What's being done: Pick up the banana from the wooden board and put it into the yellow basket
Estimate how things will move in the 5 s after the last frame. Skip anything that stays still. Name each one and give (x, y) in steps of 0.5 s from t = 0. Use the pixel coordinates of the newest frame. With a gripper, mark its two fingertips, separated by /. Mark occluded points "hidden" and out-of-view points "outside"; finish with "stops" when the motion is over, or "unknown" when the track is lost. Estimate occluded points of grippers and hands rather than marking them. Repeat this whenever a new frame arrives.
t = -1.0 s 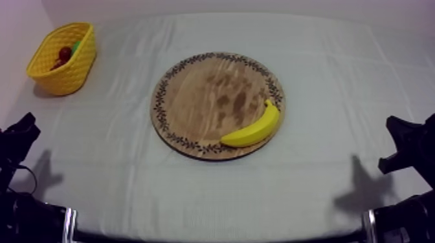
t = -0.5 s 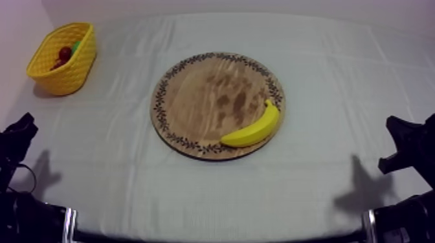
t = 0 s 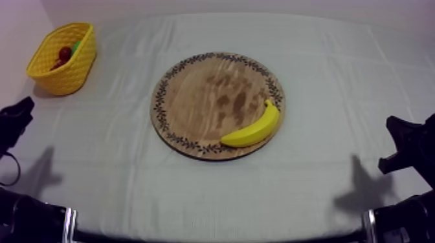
yellow banana: (256, 130) (256, 130) (256, 130) (256, 130) (256, 130) (256, 130) (256, 130) (256, 130) (258, 129) (235, 103) (160, 60)
robot's left gripper: (30, 107)/(30, 107) (45, 58)/(46, 58) (114, 38)/(114, 38) (191, 47)/(191, 47) (222, 58)/(230, 63) (214, 77)/(253, 102) (231, 99)/(264, 126) (231, 114)/(260, 139) (239, 126)/(253, 139) (237, 105)/(248, 114) (150, 49)/(163, 53)

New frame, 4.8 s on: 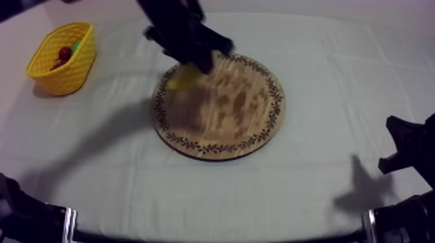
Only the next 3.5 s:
yellow banana: (194, 71) (108, 43) (66, 46) (54, 55) (63, 59) stops
robot's left gripper: (192, 70)/(205, 76) (105, 37)/(117, 39) (52, 35)/(62, 34) (27, 36)/(55, 31) (14, 28)/(38, 22) (7, 52)/(9, 52) (32, 111)/(33, 111) (43, 125)/(43, 125)

